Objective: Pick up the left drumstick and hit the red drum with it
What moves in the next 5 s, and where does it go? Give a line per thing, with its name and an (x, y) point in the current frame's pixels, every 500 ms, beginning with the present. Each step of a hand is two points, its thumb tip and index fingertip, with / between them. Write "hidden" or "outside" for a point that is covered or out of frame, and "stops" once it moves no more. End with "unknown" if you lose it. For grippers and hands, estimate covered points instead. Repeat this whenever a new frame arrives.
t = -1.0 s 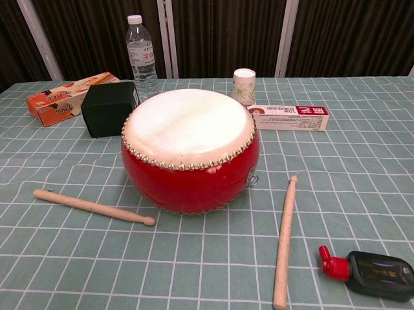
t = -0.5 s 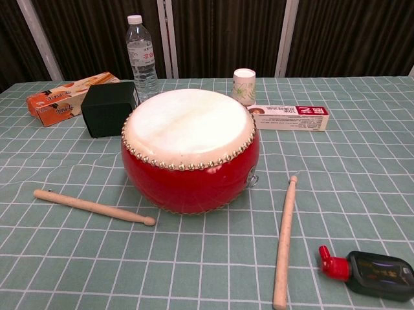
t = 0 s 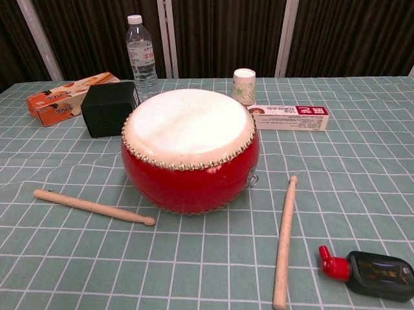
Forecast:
wooden drumstick: (94, 207) (94, 207) (94, 207) (94, 207) (94, 208) (95, 203) (85, 154) (79, 88) (103, 57) (99, 98) (127, 37)
left robot hand: outside (8, 178)/(19, 156) (62, 185)/(70, 171) (64, 203)/(72, 189) (72, 211)/(79, 198) (73, 204)/(77, 194) (60, 160)/(62, 147) (55, 100)/(55, 85) (81, 70)/(80, 54) (78, 108)/(79, 94) (103, 54)/(102, 32)

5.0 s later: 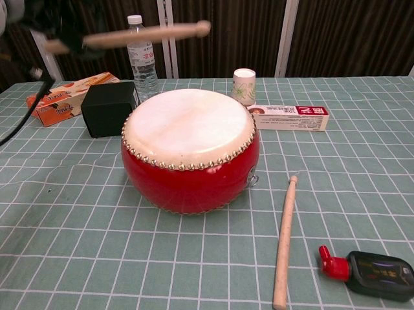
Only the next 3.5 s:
wooden drumstick: (127, 37) (127, 36) (87, 117) (70, 75) (61, 122) (74, 214) (103, 227) (100, 229)
left robot hand: (103, 54)/(102, 32) (105, 44)/(107, 27) (65, 121)/(71, 108) (40, 87)/(43, 69) (34, 131)/(35, 115) (38, 191)/(56, 172) (13, 194)/(51, 127) outside

